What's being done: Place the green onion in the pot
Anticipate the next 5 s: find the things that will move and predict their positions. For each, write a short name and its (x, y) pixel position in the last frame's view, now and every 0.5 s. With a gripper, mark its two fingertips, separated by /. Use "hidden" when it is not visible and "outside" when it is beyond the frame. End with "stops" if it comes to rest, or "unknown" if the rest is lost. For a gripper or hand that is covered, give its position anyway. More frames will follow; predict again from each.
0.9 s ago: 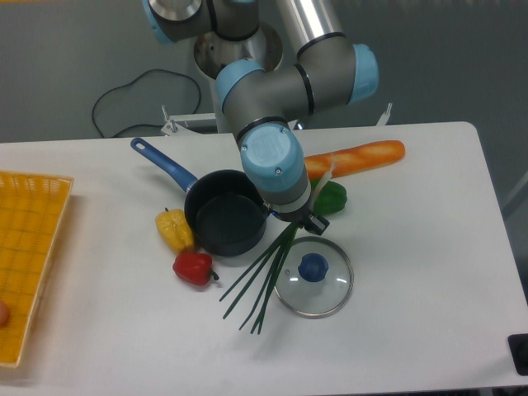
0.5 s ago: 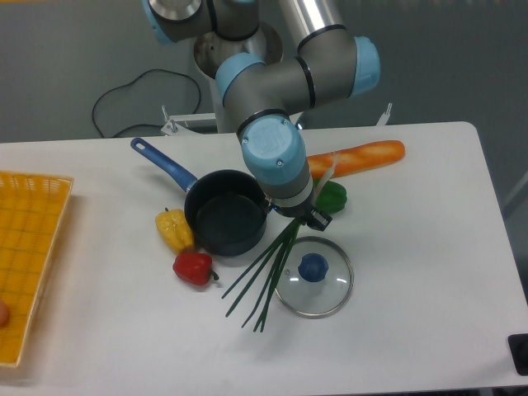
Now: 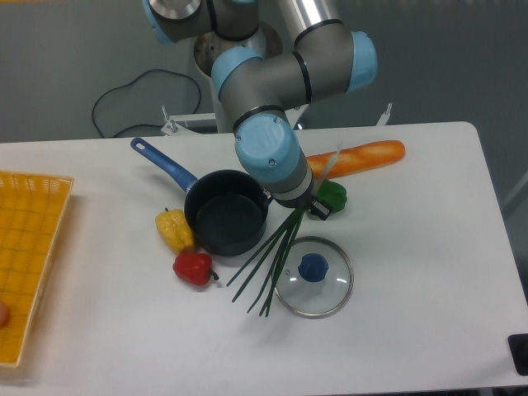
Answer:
green onion: (284, 237) (270, 216) (260, 192) (256, 170) (258, 163) (254, 169) (250, 175) (248, 183) (246, 191) (244, 199) (238, 204)
gripper: (309, 206)/(309, 206) (296, 189)/(296, 189) (288, 160)/(288, 160) (294, 137)/(294, 137) (288, 135)/(288, 135) (285, 139)/(285, 138) (281, 148)/(280, 146) (284, 152)/(283, 150) (281, 168)/(280, 167) (274, 174)/(273, 172) (268, 178)/(267, 175)

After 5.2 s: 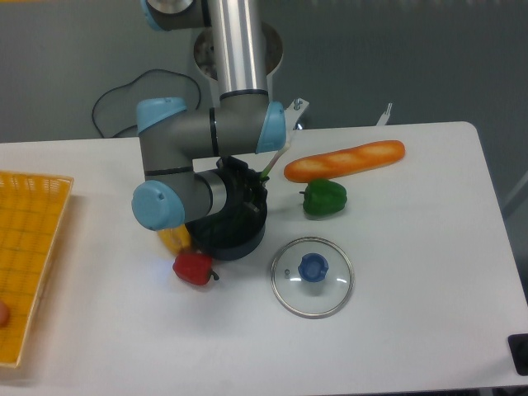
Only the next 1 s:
green onion: (235, 205) (234, 206) (248, 206)
gripper: (266, 179)/(264, 176) (268, 183)/(262, 175) (274, 195)/(253, 167)

